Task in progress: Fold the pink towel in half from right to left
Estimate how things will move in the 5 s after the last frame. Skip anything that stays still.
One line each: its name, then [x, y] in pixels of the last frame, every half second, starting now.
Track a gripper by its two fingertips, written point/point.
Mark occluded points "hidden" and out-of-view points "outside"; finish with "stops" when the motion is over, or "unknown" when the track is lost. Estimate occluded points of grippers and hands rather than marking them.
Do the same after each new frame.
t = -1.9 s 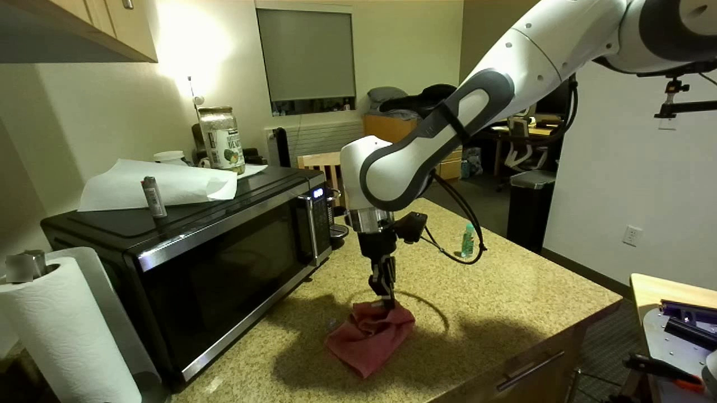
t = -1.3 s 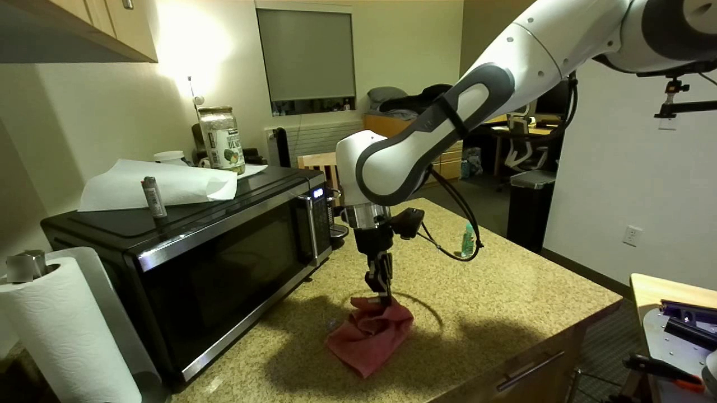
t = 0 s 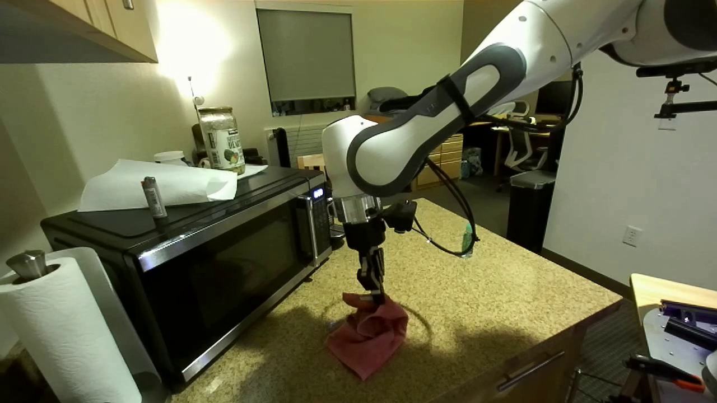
pink towel: [370, 335] [369, 337] [369, 344] [370, 345] [369, 344] [366, 342] [363, 346] stops
gripper: [381, 300]/[380, 302] [379, 308]/[379, 310] [381, 317]/[381, 319] [388, 321]/[388, 323] [387, 311]/[387, 312] [373, 303]/[373, 305] [364, 311]/[363, 313] [366, 301]/[365, 303] [373, 301]/[372, 303] [370, 305]/[369, 308] [362, 313]/[362, 316]

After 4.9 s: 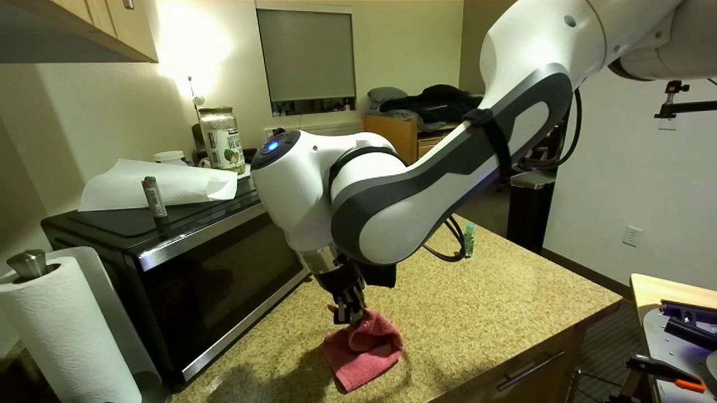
gripper: [363, 312]/[362, 314] [351, 274]/[347, 288] [398, 204]/[382, 220] [446, 204]/[424, 216] [438, 226]/[420, 233] [436, 250]/[423, 258] [424, 270]/[414, 280] [412, 282]/[401, 294] [407, 298]/[397, 312] [409, 316]/[398, 333] [416, 321]/[405, 341]

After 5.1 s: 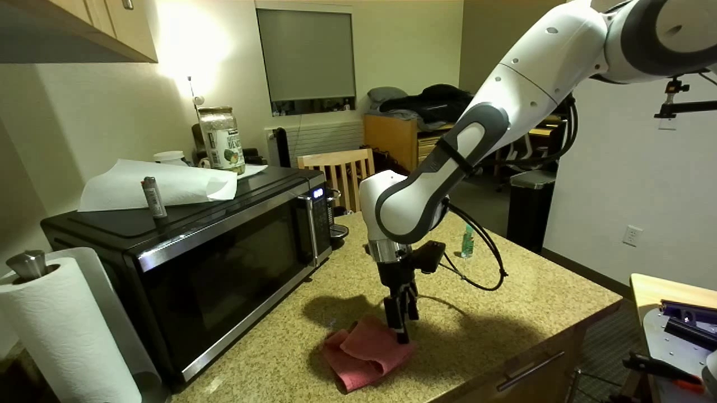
gripper: [415, 319]/[405, 341] [411, 306]/[399, 329] [403, 297]/[391, 318] [392, 300]/[380, 322] [385, 299]/[375, 322] [391, 268]/[383, 286] [391, 269]/[383, 287] [387, 277]/[378, 297] [367, 305]/[355, 329] [358, 317]/[338, 345] [363, 322]/[343, 350]

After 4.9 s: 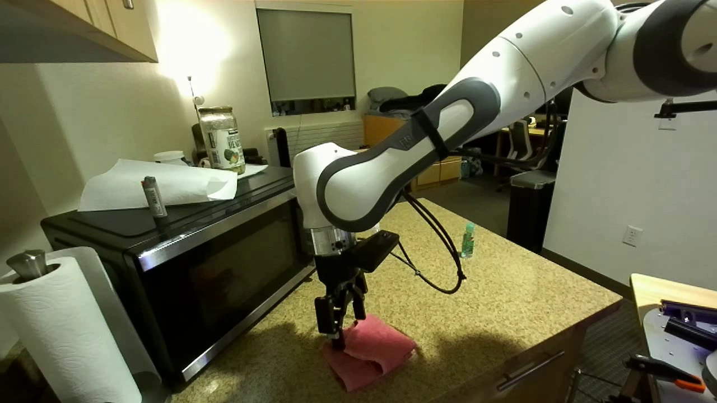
gripper: [361, 318]/[341, 346] [368, 333]/[349, 362] [371, 347]/[352, 372] [367, 359]/[357, 370] [361, 364]/[361, 364] [362, 361]/[357, 368] [372, 349]/[356, 372] [376, 341]/[356, 372] [372, 353]/[363, 369] [367, 360]/[366, 362] [353, 346]/[353, 348]

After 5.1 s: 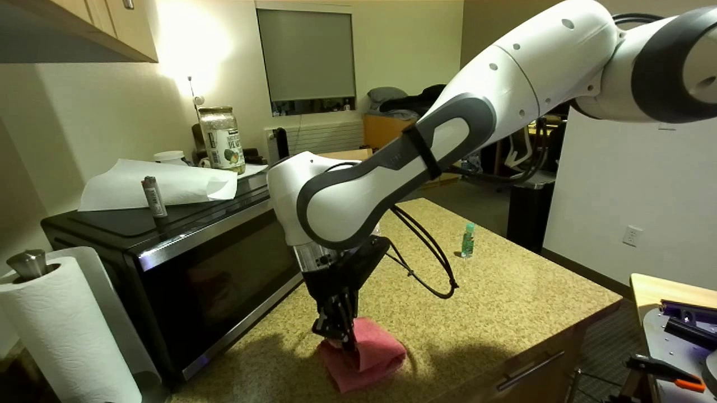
gripper: [352, 345]/[351, 346] [345, 344]/[344, 345] [339, 360]/[338, 362] [335, 365]/[329, 376] [330, 350]/[313, 379] [320, 336]/[296, 372] [317, 329]/[291, 362] [310, 309]/[283, 340] [314, 282]/[287, 312] [313, 255]/[285, 284] [337, 226]/[317, 248]

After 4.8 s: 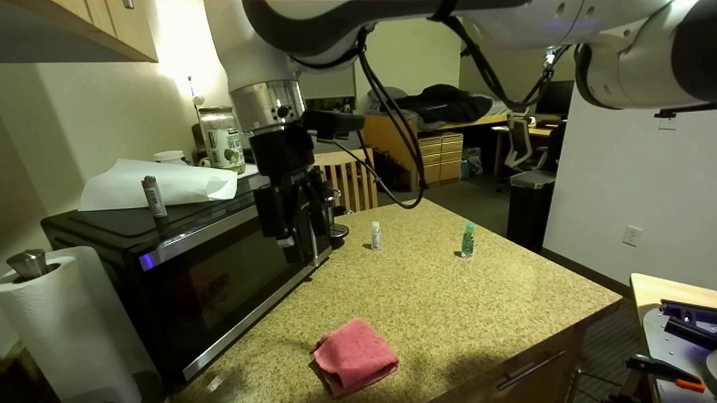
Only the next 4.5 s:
gripper: [322, 235]/[298, 260] [362, 218]/[347, 239] [399, 212]/[391, 229] [434, 209]/[432, 228] [470, 222]/[474, 245] [485, 219]/[493, 245] [474, 215]/[480, 241] [466, 215]/[470, 242] [460, 213]/[462, 239] [460, 213]/[462, 239]

